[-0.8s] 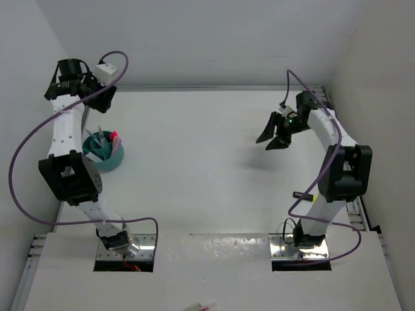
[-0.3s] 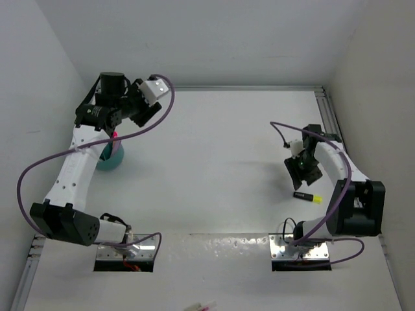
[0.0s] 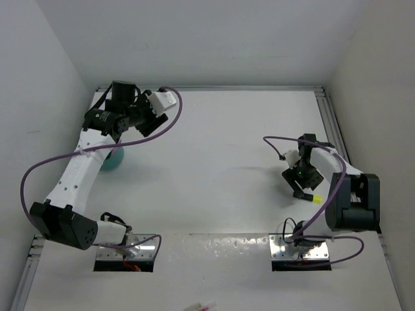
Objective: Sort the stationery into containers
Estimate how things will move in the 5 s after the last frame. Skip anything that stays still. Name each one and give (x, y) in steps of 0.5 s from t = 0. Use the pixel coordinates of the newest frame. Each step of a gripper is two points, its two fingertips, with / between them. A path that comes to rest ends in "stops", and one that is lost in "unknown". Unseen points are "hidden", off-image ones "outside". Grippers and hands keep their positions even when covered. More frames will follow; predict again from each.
black highlighter with yellow cap: (307, 198) (307, 198) (262, 172) (229, 161) (223, 176) (221, 178) (221, 178) (221, 178) (216, 181) (160, 125) (121, 113)
robot's left gripper: (149, 112)/(158, 125) (151, 114)/(159, 127) (165, 123)/(171, 136) (212, 183)/(207, 195) (216, 186)/(212, 197) (221, 188)/(216, 197) (222, 189)/(217, 195) (223, 190)/(220, 193) (221, 190)/(219, 192) (177, 103)/(179, 107) (115, 101)/(118, 104)
robot's right gripper: (299, 197)/(311, 189) (305, 201)/(313, 194) (282, 173)/(284, 172) (226, 175)/(229, 175) (219, 178)/(223, 179) (217, 181)/(221, 182) (218, 181)/(222, 182) (217, 182)/(221, 183) (209, 182)/(229, 186) (251, 137)/(266, 149) (250, 143)/(265, 155)

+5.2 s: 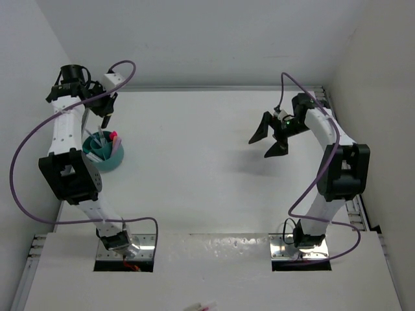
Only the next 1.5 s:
black highlighter with yellow cap: (107, 118) (106, 125) (107, 133) (108, 139)
robot's left gripper: (110, 108)/(112, 111) (107, 118)/(109, 120) (101, 118)/(108, 125) (108, 73)/(124, 86)
robot's right gripper: (250, 143)/(264, 156) (245, 146)/(259, 158) (245, 147)/(259, 159) (255, 138)/(274, 142)

